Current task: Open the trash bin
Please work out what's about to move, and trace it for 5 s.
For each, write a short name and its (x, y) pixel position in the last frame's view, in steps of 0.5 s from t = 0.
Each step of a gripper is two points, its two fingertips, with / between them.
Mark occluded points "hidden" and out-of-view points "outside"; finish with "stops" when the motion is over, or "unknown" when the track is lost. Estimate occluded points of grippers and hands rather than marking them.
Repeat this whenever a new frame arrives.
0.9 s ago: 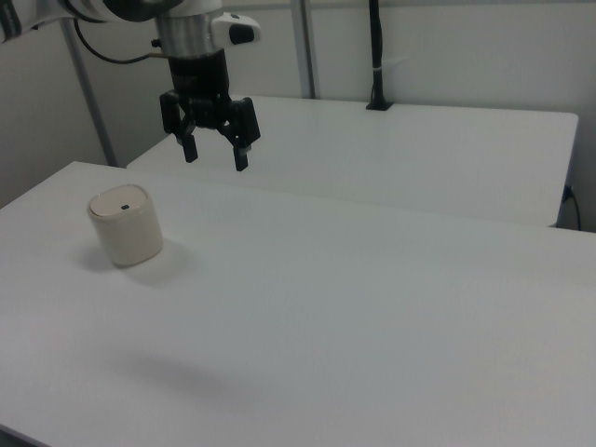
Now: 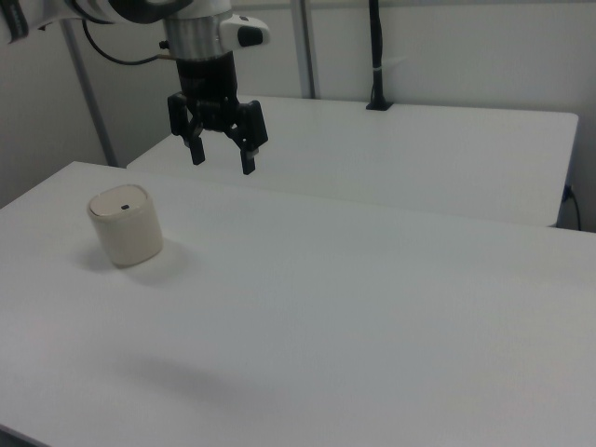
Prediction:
gripper: (248, 172)/(202, 164) (249, 173)/(203, 162) (249, 173)/(203, 162) (243, 170)/(197, 160) (235, 175)/(187, 165) (210, 196)/(187, 193) (185, 189)/(185, 189) (131, 177)/(131, 177) (107, 178)/(107, 178) (115, 184)/(115, 185) (124, 188)/(123, 188)

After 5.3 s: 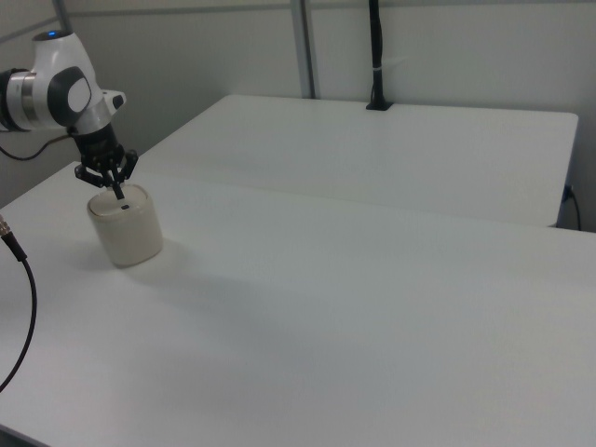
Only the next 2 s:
cream trash bin lid: (118, 200) (112, 188) (106, 176) stops
gripper: (122, 196)/(121, 197) (122, 206)/(121, 206) (124, 190)/(124, 190) (160, 175)/(154, 176) (232, 178)/(190, 175)

